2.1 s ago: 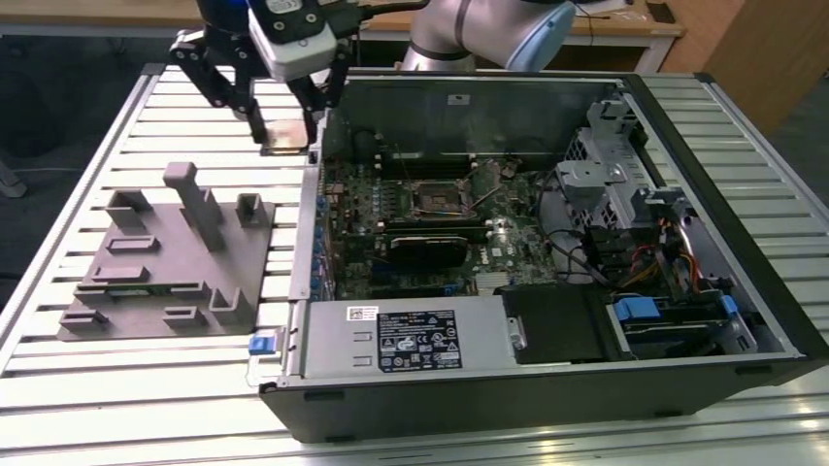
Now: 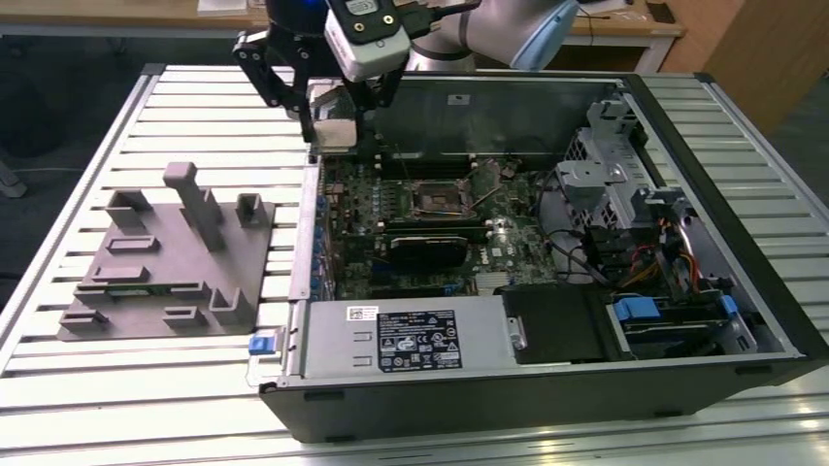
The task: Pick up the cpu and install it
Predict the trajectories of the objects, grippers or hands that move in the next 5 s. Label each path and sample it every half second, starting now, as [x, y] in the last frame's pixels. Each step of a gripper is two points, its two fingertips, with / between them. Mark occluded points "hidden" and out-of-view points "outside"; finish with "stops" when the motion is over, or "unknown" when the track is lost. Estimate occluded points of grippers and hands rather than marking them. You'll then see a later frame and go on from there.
square silver CPU: [334, 135] [343, 134] [352, 133] [360, 132] [368, 129] [375, 127] [386, 125] [397, 124] [407, 122] [417, 119] [426, 116]
gripper: [359, 144]/[316, 144] [368, 143]/[324, 144] [376, 143]/[333, 143] [384, 142]/[341, 142] [391, 139]/[348, 139] [398, 135]/[356, 135] [408, 133]/[366, 133] [419, 131]/[378, 131] [428, 128]/[388, 128] [437, 126]/[397, 126] [445, 124]/[406, 124]

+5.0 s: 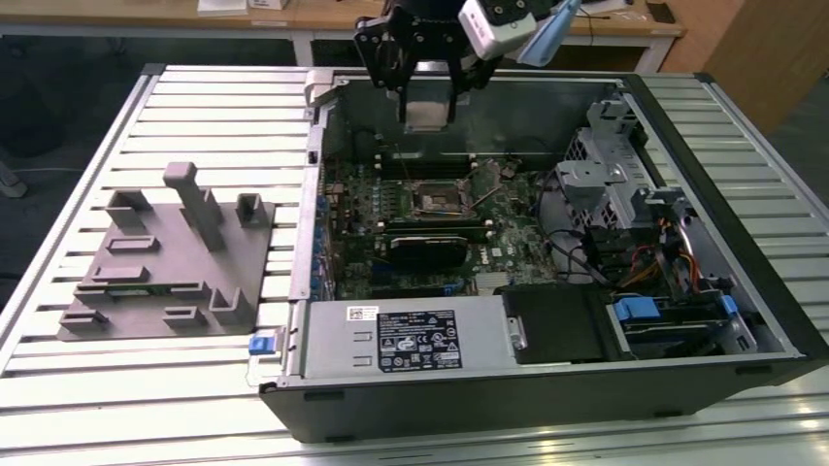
square silver CPU: [426, 116] [434, 115] [442, 114] [448, 113] [455, 111] [462, 109] stops
gripper: [445, 124]/[406, 124] [453, 122]/[414, 122] [460, 122]/[421, 122] [465, 120]/[426, 120] [474, 118]/[435, 118] [480, 116]/[442, 116] stops

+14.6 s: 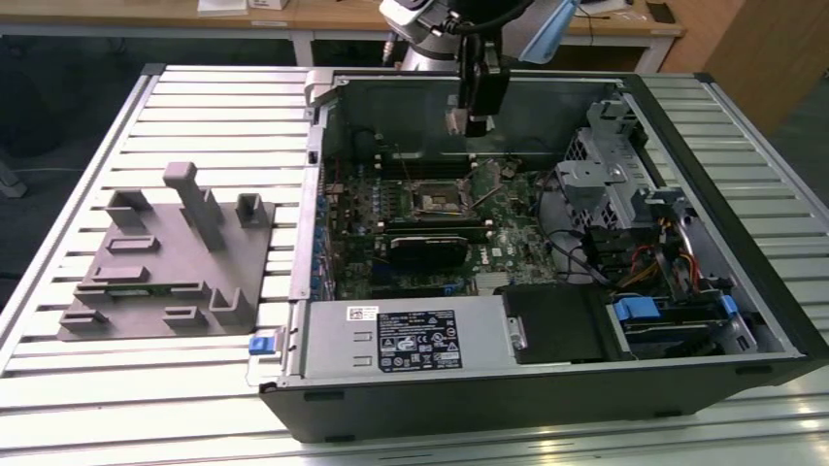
square silver CPU: [470, 122] [468, 120] [467, 120] [465, 122] [465, 122] [464, 123] [463, 124] [462, 127] [461, 130] [460, 135] [459, 139]
gripper: [473, 141]/[467, 117] [472, 138]/[466, 115] [470, 139]/[464, 115] [470, 141]/[463, 117] [470, 143]/[462, 119] [469, 144]/[462, 120] [468, 142]/[460, 119] [466, 145]/[459, 122] [466, 147]/[458, 124] [465, 151]/[457, 128] [463, 155]/[456, 133]

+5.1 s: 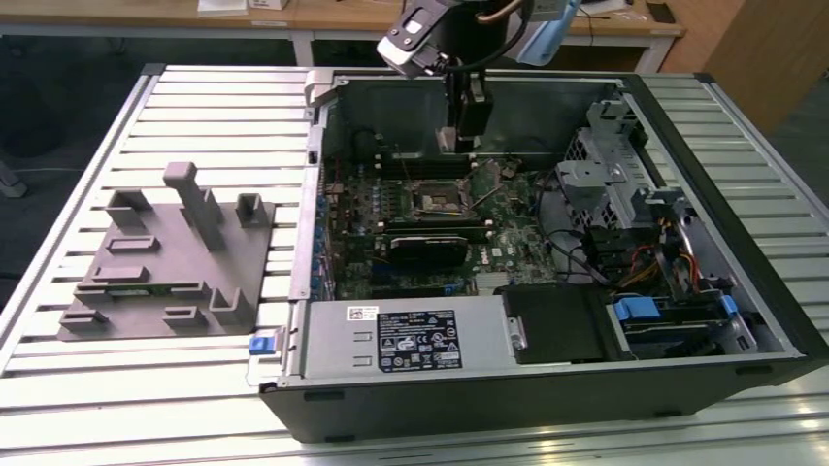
square silver CPU: [459, 140] [458, 143] [458, 146] [457, 149] [457, 153] [456, 157] [454, 160] [452, 164] [451, 166] stops
gripper: [462, 156]/[456, 133] [461, 159]/[455, 136] [460, 163]/[454, 141] [460, 166]/[454, 143] [459, 169]/[454, 146] [459, 173]/[453, 150] [457, 177]/[451, 154] [454, 180]/[449, 157] [453, 183]/[448, 161] stops

